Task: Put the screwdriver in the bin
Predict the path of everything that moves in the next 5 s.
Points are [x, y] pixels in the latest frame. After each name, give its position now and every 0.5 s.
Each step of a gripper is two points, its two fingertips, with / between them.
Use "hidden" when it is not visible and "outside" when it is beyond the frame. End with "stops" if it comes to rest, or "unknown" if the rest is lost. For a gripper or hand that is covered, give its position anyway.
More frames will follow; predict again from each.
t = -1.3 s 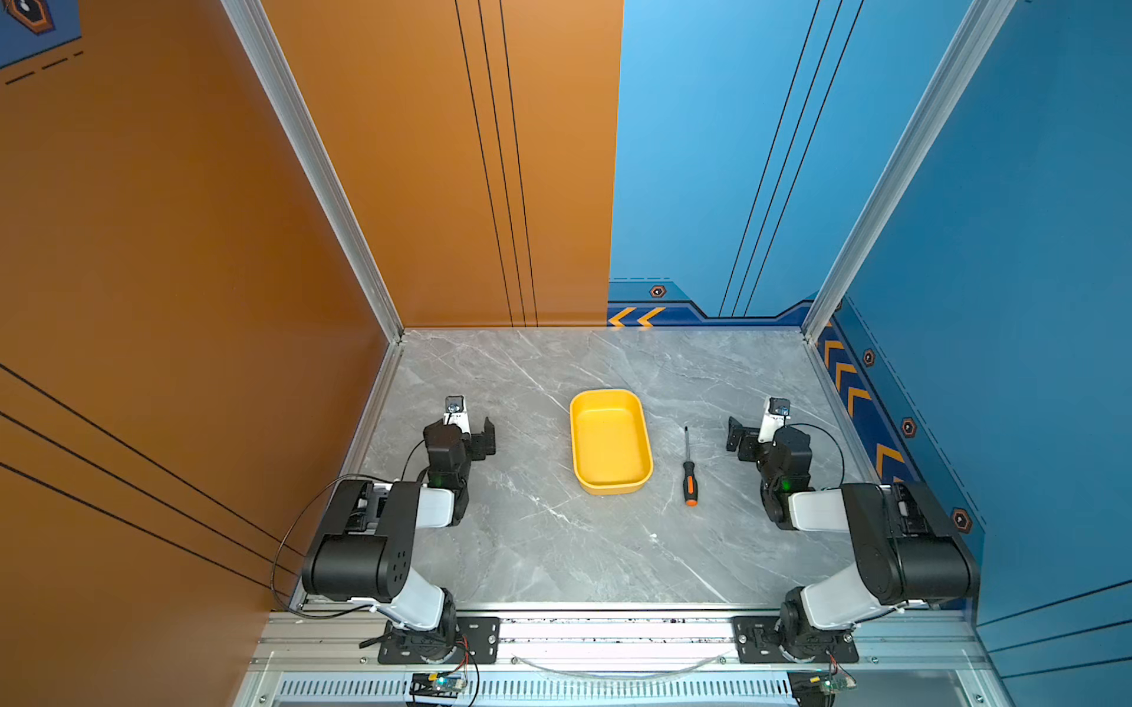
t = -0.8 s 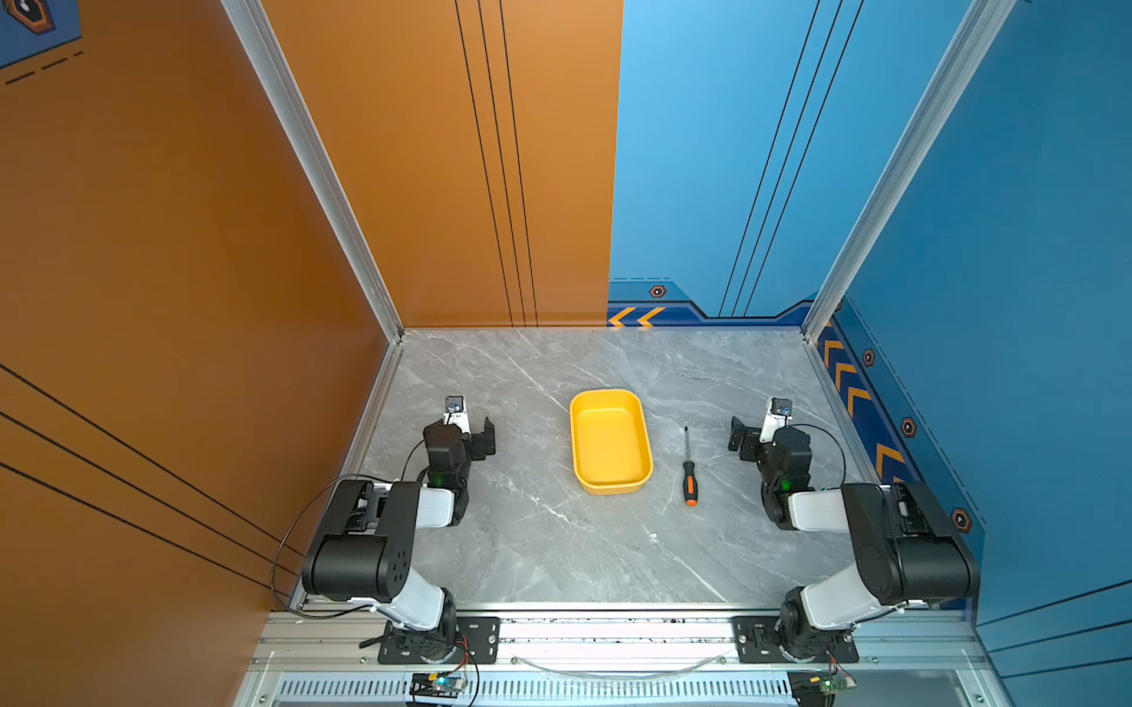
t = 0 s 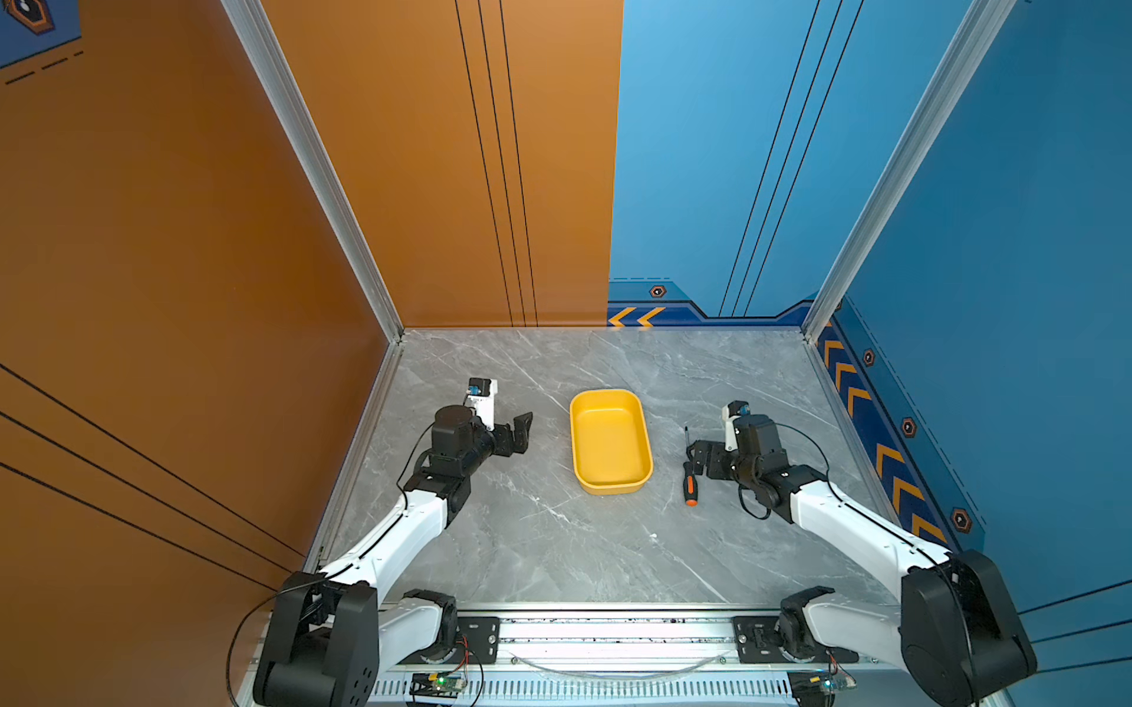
black and orange screwdriver: [690, 468] [690, 468] [690, 468] [690, 468] [690, 468] [690, 466] [686, 438] [648, 419] hidden hidden [612, 444]
left gripper: [529, 424]/[532, 414] [537, 441]/[540, 431] [545, 458]/[547, 449] [554, 466]/[555, 458] [561, 465]/[561, 458] stops
right gripper: [685, 454]/[697, 444] [682, 467]/[698, 460] [679, 480]/[700, 476] [679, 487]/[700, 485] [682, 483]/[699, 481] [684, 481]/[699, 480] [680, 456]/[694, 455] [643, 439]/[657, 437] [613, 447]/[627, 445] [604, 458]/[618, 456] [604, 461]/[618, 459]

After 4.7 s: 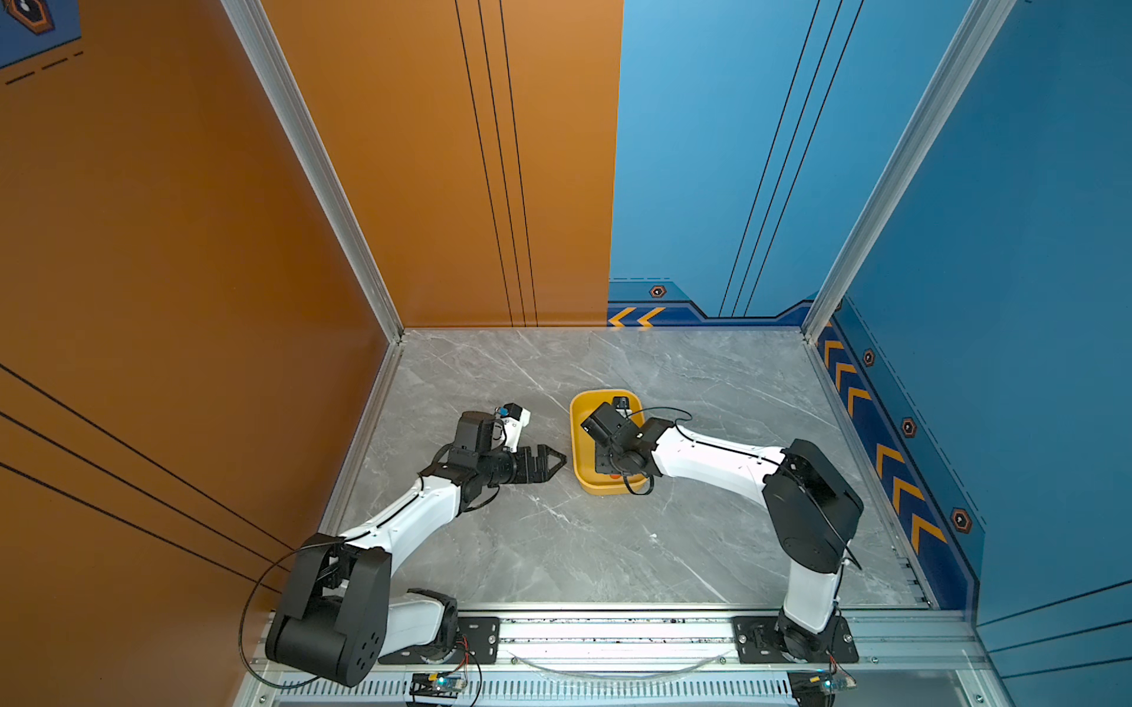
left gripper: [566, 461]/[566, 454] [566, 461]/[566, 454] [566, 461]/[566, 454] [566, 461]/[566, 454] [566, 461]/[566, 454] [550, 447]/[550, 440] [520, 435]/[520, 426] [505, 435]/[504, 427] stops
right gripper: [603, 460]/[617, 458] [605, 461]/[619, 460] [605, 463]/[619, 461] [601, 463]/[624, 461] [605, 447]/[628, 445] [693, 447]/[708, 440] [727, 447]/[729, 438] [737, 441]/[739, 432] [736, 433]/[738, 424] stops

